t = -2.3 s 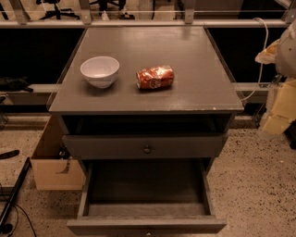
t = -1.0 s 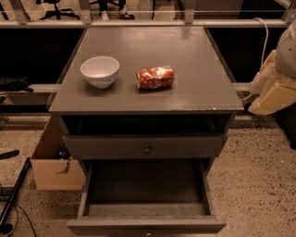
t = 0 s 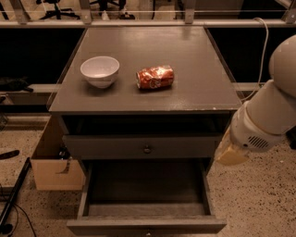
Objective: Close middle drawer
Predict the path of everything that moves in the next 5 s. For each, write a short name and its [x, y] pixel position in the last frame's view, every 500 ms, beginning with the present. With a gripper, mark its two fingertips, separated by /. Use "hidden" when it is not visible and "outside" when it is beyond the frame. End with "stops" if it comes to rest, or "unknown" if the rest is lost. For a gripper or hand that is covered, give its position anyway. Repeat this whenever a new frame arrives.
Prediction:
robot gripper: [217, 161]/[216, 154] [214, 167]/[214, 160] [207, 180]/[205, 175] [193, 187]/[192, 183] [180, 194]/[179, 190] [180, 209]/[179, 206] [180, 221]/[179, 218] [178, 223]/[177, 219] [175, 228]/[173, 224] [177, 228]/[175, 224] [180, 235]/[178, 230]

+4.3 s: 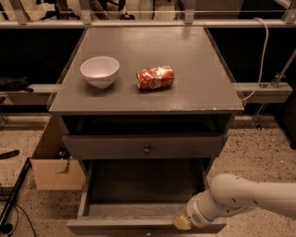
gray wooden drawer: [147, 197] [147, 197] [147, 197] [147, 197] [147, 197] [147, 196] [147, 192] [147, 189] [147, 189] [146, 180] [146, 171]
robot gripper: [176, 225]/[174, 222] [179, 232]/[177, 228] [179, 235]/[176, 232] [178, 235]/[176, 235] [177, 235]/[175, 235] [175, 235]/[172, 232] [173, 235]/[171, 232] [172, 235]/[170, 231] [169, 231]/[166, 227] [164, 234]/[162, 230] [160, 235]/[158, 233]

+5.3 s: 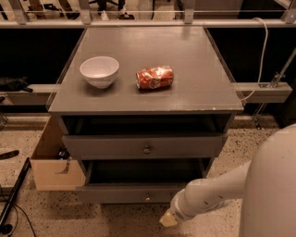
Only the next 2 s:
robot gripper: [163, 225]/[160, 221] [170, 210]/[167, 206] [175, 203]/[173, 200] [175, 205]/[172, 202] [173, 212]/[170, 208]

